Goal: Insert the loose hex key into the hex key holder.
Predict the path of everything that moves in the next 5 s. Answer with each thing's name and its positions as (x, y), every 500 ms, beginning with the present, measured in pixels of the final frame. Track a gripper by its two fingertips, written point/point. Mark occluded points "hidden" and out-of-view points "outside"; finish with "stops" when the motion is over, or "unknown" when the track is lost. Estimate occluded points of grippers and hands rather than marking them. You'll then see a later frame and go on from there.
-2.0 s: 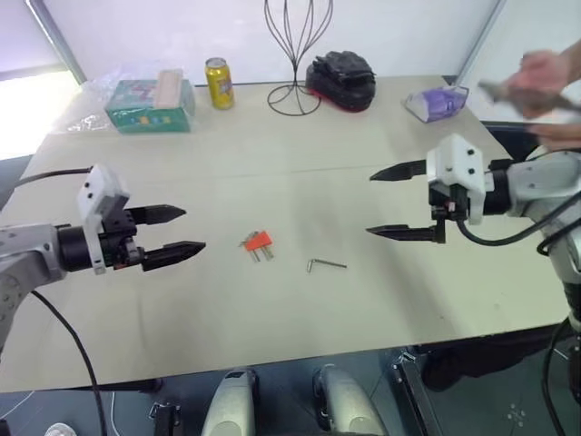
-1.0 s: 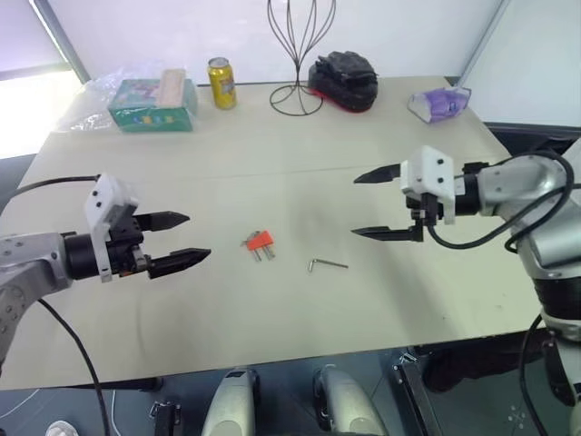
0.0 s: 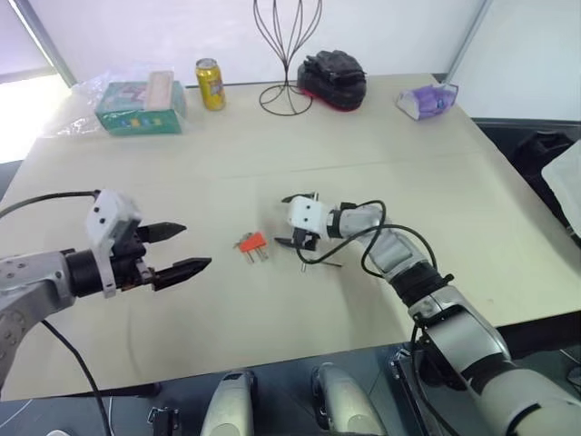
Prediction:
orange hex key holder: (252, 244) (247, 246) (241, 247) (243, 247) (271, 224) (259, 178) (244, 167) (243, 161) (241, 154) (242, 157) (246, 163)
left gripper: (187, 228)/(212, 260) (186, 228)/(212, 260) (186, 228)/(212, 260) (185, 226)/(212, 258) (189, 218)/(215, 249) (209, 183)/(235, 210) (235, 149)/(258, 175) (237, 147)/(263, 172) (243, 153)/(253, 162) (247, 158)/(253, 163) (251, 165)/(256, 168)
right gripper: (281, 201)/(273, 239) (261, 216)/(255, 255) (251, 219)/(244, 258) (250, 237)/(249, 253) (277, 215)/(277, 227) (268, 167)/(268, 185) (253, 154)/(256, 170) (252, 147)/(255, 164) (252, 150)/(254, 163) (271, 169)/(273, 182) (304, 198)/(305, 211)

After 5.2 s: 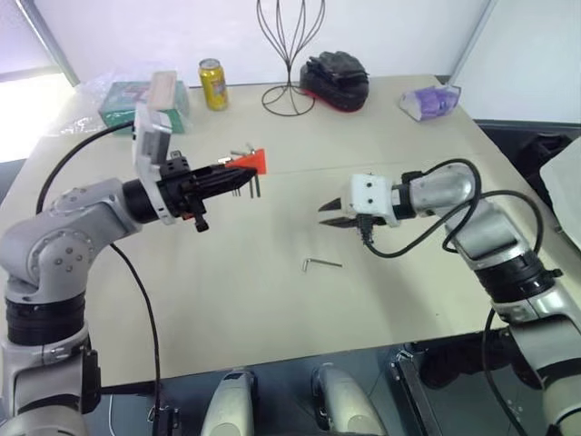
orange hex key holder: (247, 166) (245, 167) (241, 167) (241, 165) (241, 153) (244, 147) (248, 148) (251, 149) stops
silver hex key: (321, 263) (322, 263) (323, 263) (322, 211) (307, 119) (287, 86) (270, 94) (253, 102) stops
left gripper: (252, 167)/(258, 171) (251, 168)/(256, 171) (247, 169)/(252, 173) (247, 166)/(252, 170) (247, 155)/(253, 158) (249, 149)/(255, 151) (253, 150)/(259, 152) (257, 151)/(262, 154) stops
right gripper: (318, 210)/(318, 223) (316, 246)/(316, 257) (313, 257)/(313, 267) (313, 204)/(314, 208) (305, 105)/(305, 110) (286, 67)/(285, 74) (267, 75)/(266, 81) (248, 83)/(246, 89) (248, 79)/(246, 86) stops

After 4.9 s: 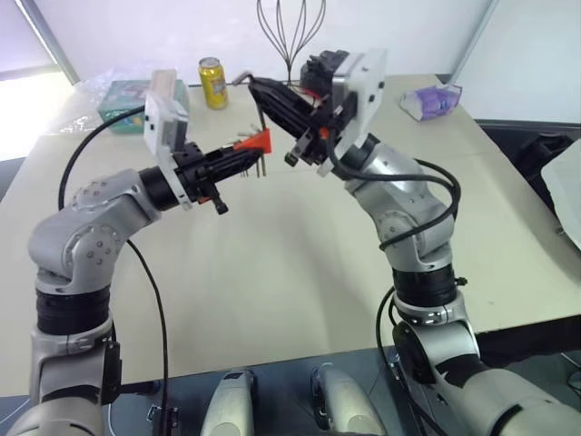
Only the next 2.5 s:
orange hex key holder: (253, 146) (252, 146) (251, 144) (257, 150) (283, 186) (310, 238)
silver hex key: (256, 98) (257, 98) (256, 104) (267, 151) (292, 187) (319, 240)
left gripper: (258, 148)/(264, 151) (257, 147)/(263, 150) (256, 145)/(262, 148) (261, 152)/(267, 154) (285, 188)/(290, 191) (314, 239)/(319, 242)
right gripper: (251, 77)/(248, 85) (252, 78)/(250, 85) (251, 83)/(248, 90) (282, 91)/(255, 122) (346, 146)/(322, 184) (362, 158)/(337, 196)

